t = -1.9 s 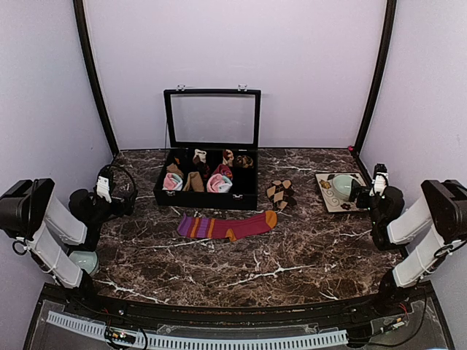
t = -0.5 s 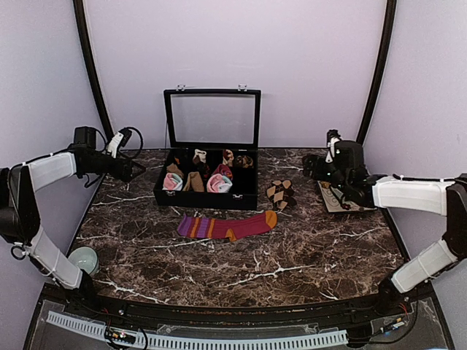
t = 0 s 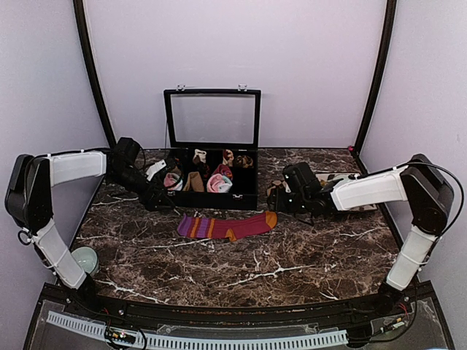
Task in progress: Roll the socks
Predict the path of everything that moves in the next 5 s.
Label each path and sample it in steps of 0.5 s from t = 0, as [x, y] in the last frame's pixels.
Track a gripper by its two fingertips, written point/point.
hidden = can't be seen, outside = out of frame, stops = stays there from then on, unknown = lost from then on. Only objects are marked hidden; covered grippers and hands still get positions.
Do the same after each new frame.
magenta striped sock: [228, 227] [228, 227] [229, 227] [232, 228] [242, 230] [246, 230] [251, 224] [247, 230] [247, 231] [250, 237] [252, 240]
left gripper: [176, 206]/[157, 210] [189, 224]/[174, 227] [196, 227]/[182, 230] [203, 237]/[191, 239] [210, 257]/[201, 258] [219, 274]/[213, 272] [237, 268]/[231, 268] [221, 237]/[207, 235] [218, 244]/[207, 245] [224, 260]/[214, 260] [218, 263]/[208, 262]
right gripper: [270, 195]/[269, 209] [269, 213]/[269, 221] [269, 215]/[269, 221] [269, 213]/[270, 218] [269, 205]/[270, 209] [266, 194]/[268, 198] [267, 190]/[270, 193] [267, 175]/[271, 183] [262, 175]/[266, 183] [257, 173]/[261, 182] [247, 208]/[254, 217]

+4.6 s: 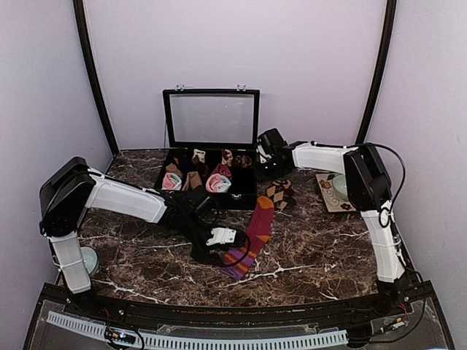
left gripper: [226, 265]/[217, 265] [215, 263]/[204, 261] [204, 261]/[191, 258] [196, 261]/[183, 259] [190, 263]/[178, 261] [193, 274]/[181, 271] [197, 271]/[185, 268] [196, 271]/[185, 268] [201, 273]/[191, 270] [212, 276]/[203, 273] [216, 274]/[207, 271]
right gripper: [255, 173]/[260, 182] [243, 222]/[252, 231] [231, 272]/[244, 280] [232, 285]/[245, 293] [238, 283]/[250, 291] [237, 281]/[249, 289] [238, 284]/[248, 291] [238, 283]/[247, 289] [240, 279]/[246, 285] [242, 278]/[247, 283] [237, 279]/[242, 284]

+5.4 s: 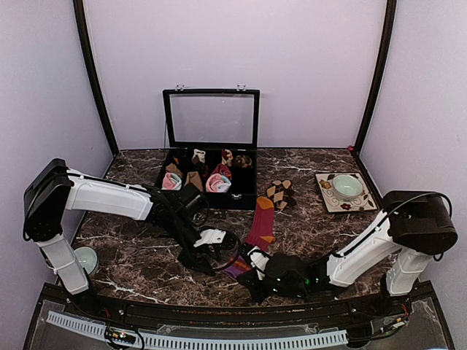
magenta striped sock: [253, 240] [256, 239] [256, 238] [256, 238] [257, 238] [259, 239] [261, 239] stops
left gripper: [215, 275]/[207, 271] [217, 279]/[209, 275] [231, 280]/[223, 276] [236, 278]/[228, 274] [238, 278]/[232, 275] [242, 277]/[237, 275] [244, 274]/[240, 273] [245, 273]/[242, 272] [244, 273]/[240, 272] [237, 272]/[230, 269] [231, 274]/[222, 271]
right gripper: [236, 277]/[241, 282] [245, 275]/[249, 279] [245, 274]/[249, 278] [245, 274]/[249, 278] [251, 273]/[255, 278] [255, 283]/[265, 290] [259, 289]/[272, 297] [261, 281]/[271, 291] [258, 277]/[267, 285] [260, 274]/[266, 281] [260, 270]/[265, 275]

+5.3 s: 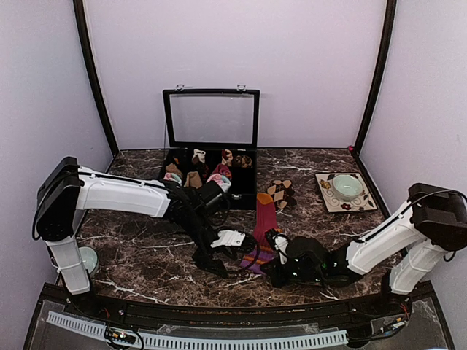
left gripper: [228, 277]/[219, 274] [236, 281]/[227, 277] [241, 277]/[233, 274] [245, 275]/[237, 273] [246, 274]/[240, 272] [249, 273]/[244, 272] [251, 272]/[247, 270] [247, 272]/[243, 270] [245, 273]/[241, 271] [244, 274]/[238, 272] [231, 271]/[221, 268]
right gripper: [260, 267]/[263, 271] [260, 268]/[263, 272] [260, 268]/[263, 272] [260, 268]/[263, 272] [262, 269]/[266, 274] [271, 268]/[275, 276] [264, 278]/[273, 287] [250, 285]/[262, 293] [250, 281]/[260, 290] [253, 277]/[262, 285] [259, 276]/[265, 283]

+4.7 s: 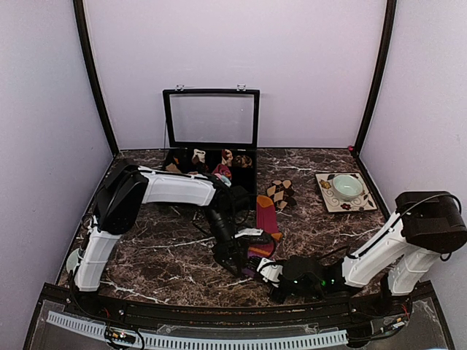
left gripper: [243, 276]/[235, 273] [220, 267]/[208, 263] [241, 276]/[232, 274] [248, 279]/[241, 276] [250, 281]/[242, 278] [250, 283]/[243, 279] [252, 282]/[245, 279] [250, 283]/[244, 279] [251, 280]/[246, 277] stops
right gripper: [255, 276]/[262, 284] [263, 276]/[268, 281] [264, 276]/[268, 280] [264, 276]/[267, 279] [263, 276]/[267, 280] [263, 276]/[267, 280] [263, 277]/[267, 281] [264, 276]/[268, 280] [272, 266]/[277, 273] [281, 255]/[288, 267] [290, 246]/[304, 266]

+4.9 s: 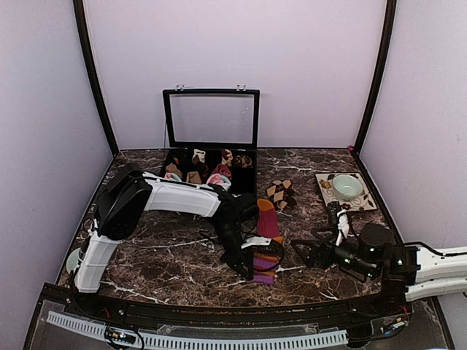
left gripper: [252, 279]/[248, 278] [253, 278]/[249, 277] [254, 277]/[249, 276] [254, 277]/[249, 276] [254, 277]/[249, 276] [254, 277]/[249, 276] [248, 279]/[242, 277] [228, 264]/[219, 261] [233, 274]/[225, 271] [245, 278]/[239, 275] [247, 278]/[241, 275]
right gripper: [291, 242]/[306, 264] [277, 276]/[292, 289] [264, 288]/[277, 297] [259, 282]/[269, 288] [260, 282]/[269, 289] [260, 282]/[269, 289] [259, 279]/[267, 286] [261, 280]/[267, 285] [263, 277]/[268, 281] [261, 276]/[264, 279] [260, 276]/[264, 279]

